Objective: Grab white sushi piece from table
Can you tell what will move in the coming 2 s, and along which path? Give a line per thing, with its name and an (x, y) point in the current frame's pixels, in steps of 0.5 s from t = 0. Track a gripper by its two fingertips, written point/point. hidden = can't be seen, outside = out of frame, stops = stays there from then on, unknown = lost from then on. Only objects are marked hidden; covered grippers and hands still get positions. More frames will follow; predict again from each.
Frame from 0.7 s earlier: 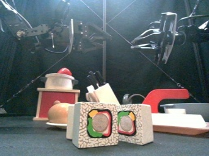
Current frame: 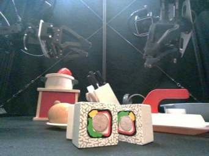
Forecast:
left gripper: (91, 45)/(88, 55) (83, 59)/(82, 69) (79, 67)/(79, 77) stops
right gripper: (145, 58)/(146, 66) (140, 76)/(141, 86) (134, 96)/(138, 104) (132, 116)/(137, 117) (135, 124)/(138, 124)

